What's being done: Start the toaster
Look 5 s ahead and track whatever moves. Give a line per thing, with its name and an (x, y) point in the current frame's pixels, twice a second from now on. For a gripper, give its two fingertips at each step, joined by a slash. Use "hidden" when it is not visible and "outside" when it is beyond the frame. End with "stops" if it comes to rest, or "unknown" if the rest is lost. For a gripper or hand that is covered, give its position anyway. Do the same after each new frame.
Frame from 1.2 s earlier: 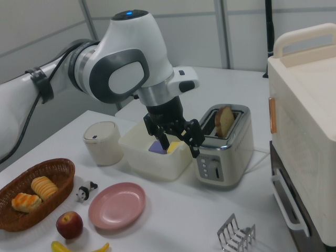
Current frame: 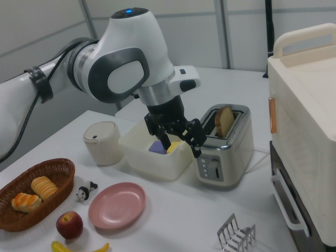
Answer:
gripper: (198, 155)/(170, 148) (198, 155)/(170, 148) (198, 155)/(170, 148) (198, 155)/(170, 148) (194, 154)/(167, 148) (187, 158)/(177, 156) (180, 156)/(180, 156) (197, 148)/(197, 148) (209, 152)/(209, 152) (208, 160)/(208, 160) (211, 161)/(211, 161)

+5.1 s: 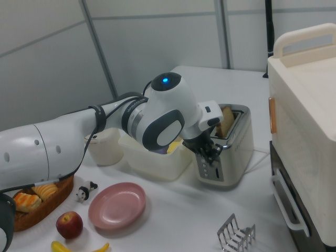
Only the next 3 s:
toaster lever: (213, 165) (213, 172) (213, 171) (213, 167) stops
gripper: (211, 161)/(211, 161) (212, 168)/(212, 168) (214, 177)/(214, 177) (216, 174)/(216, 173) (217, 150)/(217, 150) (206, 147)/(205, 146) (196, 151)/(187, 149)

